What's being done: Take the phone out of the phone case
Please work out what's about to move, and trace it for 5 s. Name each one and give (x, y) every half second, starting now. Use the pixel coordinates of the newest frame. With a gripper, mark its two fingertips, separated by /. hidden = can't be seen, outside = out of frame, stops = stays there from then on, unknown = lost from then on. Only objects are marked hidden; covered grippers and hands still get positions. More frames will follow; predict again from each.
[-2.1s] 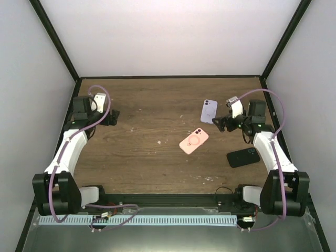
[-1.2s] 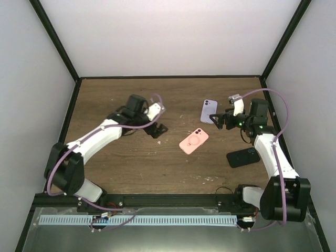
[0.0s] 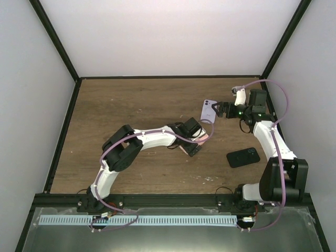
pink phone case: (194, 141) (193, 141) (184, 131) (177, 128) (176, 138) (178, 142) (176, 140) (174, 137) (172, 139) (171, 141) (171, 138)
phone with black screen: (194, 141) (193, 141) (184, 131) (177, 128) (176, 138) (178, 142) (176, 140) (174, 138) (172, 140) (171, 141) (171, 138)
robot's left gripper: (186, 138)/(197, 150) (186, 139)/(195, 148) (180, 121)/(187, 131) (172, 129)/(173, 139) (173, 135)/(170, 145) (175, 140)/(172, 150) (165, 126)/(165, 141) (155, 127)/(156, 141) (161, 138)/(161, 147) (163, 143)/(163, 147) (160, 135)/(160, 139)
robot's right gripper: (214, 105)/(229, 105) (212, 105)/(227, 104) (207, 113)/(216, 104) (209, 120)/(213, 97) (196, 136)/(191, 120) (188, 138)/(185, 133) (187, 137)/(187, 135) (182, 130)/(182, 128) (182, 136)/(182, 134) (180, 137)/(180, 135) (182, 132)/(182, 132)

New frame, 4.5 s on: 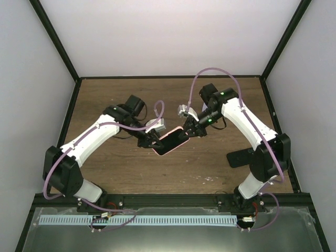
pink phone case: (171, 141) (171, 138) (170, 135) (168, 129) (164, 114) (165, 107) (166, 107) (168, 110) (169, 113) (172, 116) (172, 116)
phone with black screen: (171, 141) (171, 138) (170, 135) (168, 129) (164, 114) (165, 107) (166, 107) (168, 110) (169, 113) (172, 116) (172, 116)
robot's left gripper: (163, 143)/(163, 147) (160, 135)/(160, 139) (162, 139)/(162, 140) (158, 134)/(158, 135) (157, 121)/(157, 122) (158, 113)/(158, 114) (159, 115)/(159, 115) (161, 117)/(161, 118) (152, 118)/(152, 123) (154, 127)/(154, 132) (155, 126)/(156, 131)
robot's right gripper: (180, 137)/(180, 135) (182, 132)/(182, 132) (182, 133)/(182, 132) (186, 117)/(184, 108) (188, 102)/(191, 95) (175, 105)/(176, 101) (172, 105)/(172, 103) (171, 104)/(171, 103) (174, 107)/(174, 107) (176, 109)/(175, 109) (175, 110)/(174, 110)

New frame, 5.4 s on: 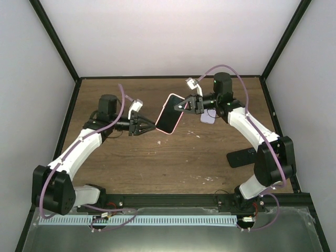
pink phone case: (171, 114) (170, 111) (170, 110) (170, 111) (169, 111) (167, 113) (161, 118) (154, 113) (151, 112) (147, 111) (145, 110)
phone with black screen: (171, 114) (170, 111) (170, 111) (170, 112) (170, 112) (167, 114) (162, 119) (154, 113) (151, 112) (147, 111) (145, 110)
robot's left gripper: (155, 125)/(156, 127) (153, 120)/(154, 123) (149, 120)/(150, 125) (153, 124)/(152, 129) (154, 123)/(154, 127) (157, 123)/(157, 126) (158, 125)/(158, 126) (150, 121)/(150, 121) (145, 116)/(145, 115) stops
robot's right gripper: (174, 108)/(174, 108) (173, 105)/(172, 105) (174, 104)/(173, 104) (173, 105)/(173, 105) (173, 105)/(172, 105) (169, 108)/(169, 108) (165, 112)/(165, 112) (165, 103)/(165, 102) (167, 96)/(172, 89) (150, 113)/(155, 100) (145, 118)/(148, 106)

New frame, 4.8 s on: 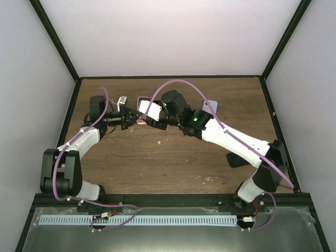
pink phone case: (145, 110) (145, 110) (145, 110) (143, 110) (140, 109) (137, 108) (137, 109) stops
phone with black screen: (145, 110) (145, 110) (145, 110) (144, 110) (143, 111) (142, 112) (142, 112) (142, 112) (141, 110) (144, 104) (139, 103)
robot's left gripper: (144, 116)/(144, 115) (144, 115)/(144, 114) (143, 115)/(144, 114) (143, 114)/(143, 114) (142, 116)/(142, 115) (136, 113)/(136, 112) (135, 115)/(136, 114) (132, 116)/(135, 114) (123, 116)/(134, 110) (112, 103)/(120, 95) (125, 106)/(127, 100)
robot's right gripper: (144, 118)/(148, 106) (145, 120)/(148, 109) (148, 117)/(149, 110) (147, 112)/(147, 111) (145, 108)/(146, 106) (142, 109)/(142, 108) (142, 109)/(142, 108) (142, 109)/(142, 108) (143, 108)/(143, 107) (146, 110)/(146, 109) (141, 113)/(141, 112)

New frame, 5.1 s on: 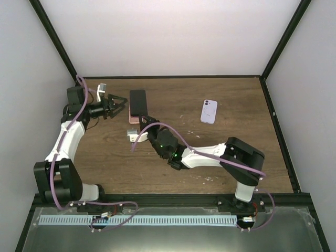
phone with black screen: (138, 103) (135, 107) (134, 111) (130, 126) (132, 134) (133, 138) stops
robot's left gripper: (126, 106)/(127, 100) (130, 107)/(130, 105) (129, 110)/(130, 109) (126, 125)/(126, 124) (128, 136)/(128, 135) (129, 137)/(130, 136) (129, 139)/(132, 134) (127, 138)/(134, 130) (116, 126)/(128, 121) (104, 110)/(119, 108) (102, 113)/(118, 111)
robot's right gripper: (140, 114)/(140, 113) (136, 118)/(136, 117) (136, 124)/(136, 118) (141, 143)/(141, 125) (155, 145)/(157, 125) (158, 143)/(161, 123) (157, 143)/(160, 122) (160, 137)/(165, 117) (174, 117)/(188, 104) (202, 111)/(219, 111) (201, 112)/(218, 114)

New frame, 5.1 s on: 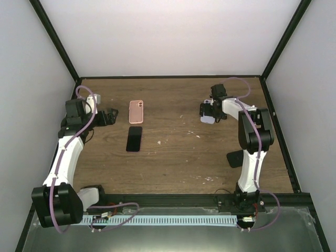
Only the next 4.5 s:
phone in lavender case: (209, 111) (209, 111) (209, 112) (209, 112) (202, 115) (186, 120) (167, 126) (156, 127) (152, 123) (148, 118)
robot's left gripper: (102, 112)/(118, 111) (102, 111)/(118, 110) (102, 111)/(118, 109) (100, 109)/(117, 107) (105, 108)/(122, 107) (122, 113)/(133, 112) (144, 123)/(150, 119) (151, 123)/(151, 122) (143, 119)/(143, 118) (139, 116)/(140, 114)
robot's right gripper: (201, 113)/(218, 115) (203, 112)/(216, 113) (203, 117)/(218, 114) (202, 116)/(217, 115) (201, 116)/(214, 115) (178, 122)/(188, 114) (162, 133)/(169, 121) (158, 135)/(164, 122) (154, 129)/(163, 110) (145, 129)/(150, 113)

